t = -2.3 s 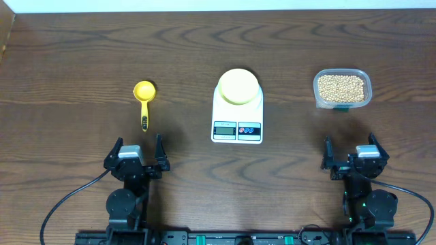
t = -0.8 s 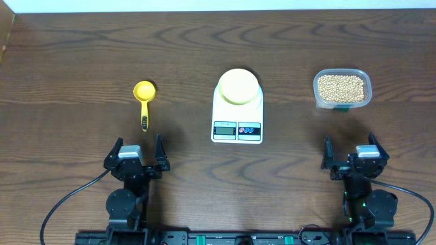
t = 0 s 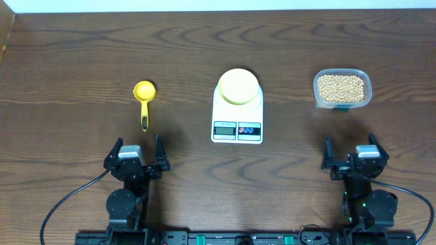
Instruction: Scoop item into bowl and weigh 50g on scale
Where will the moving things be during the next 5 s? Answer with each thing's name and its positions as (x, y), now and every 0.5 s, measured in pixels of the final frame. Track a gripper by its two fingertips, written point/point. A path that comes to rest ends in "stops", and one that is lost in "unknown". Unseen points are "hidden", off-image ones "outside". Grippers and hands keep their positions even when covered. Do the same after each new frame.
robot's left gripper: (123, 138)/(159, 137) (123, 138)/(159, 136) (118, 135)/(154, 132) (94, 124)/(133, 114) (88, 72)/(128, 62) (92, 67)/(121, 53) (112, 85)/(130, 78) (116, 78)/(136, 77) (119, 84)/(137, 84) (129, 89)/(146, 90) (133, 91)/(146, 92)

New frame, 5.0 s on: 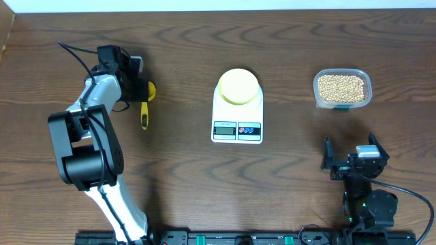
yellow measuring scoop: (144, 100) (146, 94) (153, 69) (172, 58) (172, 40) (182, 33) (191, 36) (211, 37) (220, 34) (230, 35) (235, 37)
robot's left gripper: (133, 91)/(146, 92) (138, 90)/(139, 90) (140, 66)/(141, 65) (161, 66)/(161, 65) (163, 49)/(163, 48) (170, 40)/(170, 39) (179, 41)/(179, 40) (199, 44)/(199, 43) (207, 37)/(207, 36) (222, 39)/(222, 38) (225, 41)/(225, 40)
robot's right gripper: (327, 138)/(367, 135) (327, 138)/(367, 135) (327, 138)/(367, 135) (326, 135)/(367, 131) (319, 129)/(358, 120) (313, 76)/(348, 59) (293, 41)/(316, 23) (250, 60)/(263, 39) (254, 45)/(266, 41) (233, 40)/(245, 37) (238, 42)/(245, 40)

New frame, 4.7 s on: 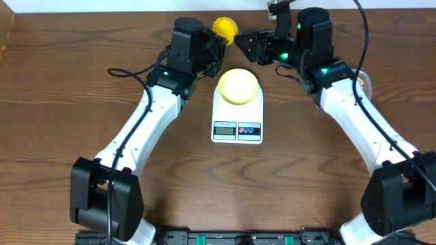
yellow measuring scoop: (234, 36) (236, 37) (237, 38) (240, 39) (264, 43) (283, 51) (296, 57) (303, 59) (307, 59) stops
robot's left gripper: (224, 40)/(224, 39) (225, 42)/(226, 41) (226, 44)/(226, 43) (224, 50)/(228, 37) (207, 44)/(213, 32) (204, 38)/(228, 33) (204, 40)/(229, 41) (209, 56)/(226, 58) (227, 102)/(228, 102) (236, 127)/(237, 128) (241, 125)/(242, 125)
robot's right gripper: (235, 40)/(247, 38) (238, 42)/(244, 41) (240, 42)/(241, 42) (241, 44)/(241, 44) (264, 47)/(264, 47) (284, 54)/(284, 54) (300, 55)/(300, 55) (302, 60)/(302, 60) (305, 60)/(305, 60) stops

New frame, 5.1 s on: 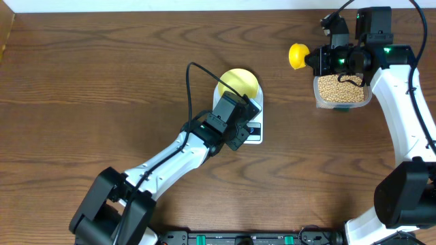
yellow measuring scoop: (308, 59) (308, 57) (308, 57) (308, 57) (308, 57) (308, 57) (308, 58) (308, 58) (308, 58) (308, 55) (312, 48)
robot's left gripper: (241, 125)/(242, 125) (241, 127)/(242, 128) (242, 128)/(243, 129) (243, 129)/(244, 130) (243, 129)/(244, 130) (244, 128)/(245, 129) (242, 128)/(243, 129) (243, 130)/(244, 131) (243, 130)/(244, 131) (246, 112)/(247, 113) (189, 72)/(191, 72)
robot's right gripper: (306, 59)/(306, 59) (306, 58)/(306, 58) (306, 58)/(306, 58) (306, 58)/(306, 58) (306, 58)/(306, 58) (306, 58)/(306, 58) (306, 58)/(306, 58) (306, 59)/(306, 59) (306, 59)/(306, 59) (306, 59)/(306, 59) (308, 47)/(308, 47)

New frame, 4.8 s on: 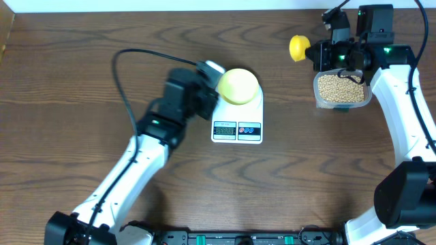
yellow measuring scoop: (309, 51) (315, 47) (316, 56) (316, 63) (316, 64) stops
robot's left gripper: (215, 85)/(216, 86) (172, 72)/(173, 73) (176, 80)/(177, 80) (212, 122)/(213, 122) (207, 114)/(229, 138) (207, 107)/(226, 134) (197, 106)/(216, 132) (199, 100)/(216, 127) (196, 99)/(212, 126) (192, 104)/(208, 132) (190, 100)/(206, 129)
robot's right gripper: (306, 52)/(306, 52) (313, 46)/(313, 46) (314, 49)/(314, 49) (312, 64)/(312, 64) (312, 67)/(312, 67) stops

